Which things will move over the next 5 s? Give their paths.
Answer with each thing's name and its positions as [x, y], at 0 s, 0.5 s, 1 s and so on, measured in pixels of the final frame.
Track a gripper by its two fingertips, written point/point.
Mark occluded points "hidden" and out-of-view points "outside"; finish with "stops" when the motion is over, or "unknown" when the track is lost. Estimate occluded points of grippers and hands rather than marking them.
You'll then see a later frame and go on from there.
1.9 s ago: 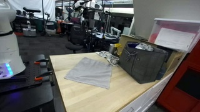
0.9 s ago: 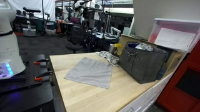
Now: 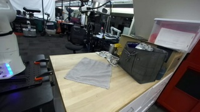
grey towel: [91, 73] [91, 73] [91, 73] [91, 73] [91, 73] [91, 73] [91, 73] [90, 73] [90, 73] [92, 73] [95, 73]
gripper: [93, 41]/[88, 38] [106, 51]/[100, 45] [112, 66]/[106, 59] [115, 78]/[110, 70] [112, 85]/[108, 76] [108, 88]/[105, 79] [109, 89]/[106, 79] [107, 89]/[106, 82] [107, 87]/[106, 84] [114, 84]/[114, 83] [122, 71]/[122, 71]

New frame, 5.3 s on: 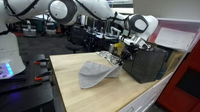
grey towel: [97, 73] [97, 72] [98, 71] [98, 71] [97, 70] [96, 70] [95, 70] [93, 69] stops
gripper: [120, 66]/[120, 65] [118, 60]/[118, 59] [116, 56]/[116, 56] [111, 56]/[111, 56] [107, 55]/[107, 55] [104, 56]/[103, 56] [95, 55]/[95, 55] [87, 53]/[87, 53] [87, 51]/[87, 51] [95, 54]/[94, 54] [93, 55]/[93, 55]

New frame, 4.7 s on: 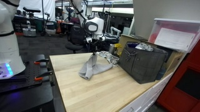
grey towel: [92, 68] [92, 68] [92, 68] [92, 68] [92, 68] [92, 68] [92, 68] [92, 68] [94, 71] [95, 76] [96, 82]
gripper: [94, 55]/[94, 55] [94, 56]/[93, 54] [100, 57]/[99, 53] [103, 66]/[104, 61] [99, 71]/[101, 66] [92, 79]/[95, 73] [87, 79]/[90, 74] [88, 76]/[89, 75] [92, 80]/[92, 80] [96, 92]/[96, 92] [98, 97]/[100, 95]

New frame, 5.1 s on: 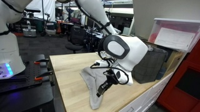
gripper: [98, 96]/[101, 94] [105, 78]/[109, 73] [106, 66]/[108, 61] [107, 62]/[107, 58] [108, 63]/[107, 59] [108, 63]/[106, 59] [109, 65]/[108, 62] [107, 65]/[106, 61] [104, 65]/[103, 61] [104, 67]/[103, 65] [105, 66]/[105, 66]

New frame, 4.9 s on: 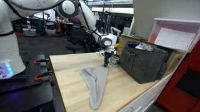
grey towel: [96, 82] [95, 81] [93, 77] [91, 73] [90, 72] [91, 73] [93, 74] [95, 76] stops
gripper: [105, 67]/[105, 66] [100, 64]/[100, 64] [90, 59]/[90, 59] [85, 54]/[85, 54] [89, 54]/[89, 54] [97, 59]/[97, 58] [103, 65]/[103, 64] [108, 70]/[108, 70] [107, 76]/[107, 75] [105, 81]/[106, 81] [108, 82]/[112, 79]

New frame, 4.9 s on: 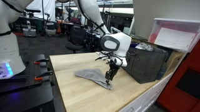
gripper: [107, 83]/[111, 80] [108, 71]/[112, 66] [98, 67]/[101, 63] [96, 70]/[99, 65] [93, 69]/[95, 65] [86, 70]/[86, 64] [84, 73]/[82, 68] [84, 72]/[82, 67] [80, 73]/[79, 68] [80, 76]/[80, 72] [80, 72]/[80, 72]

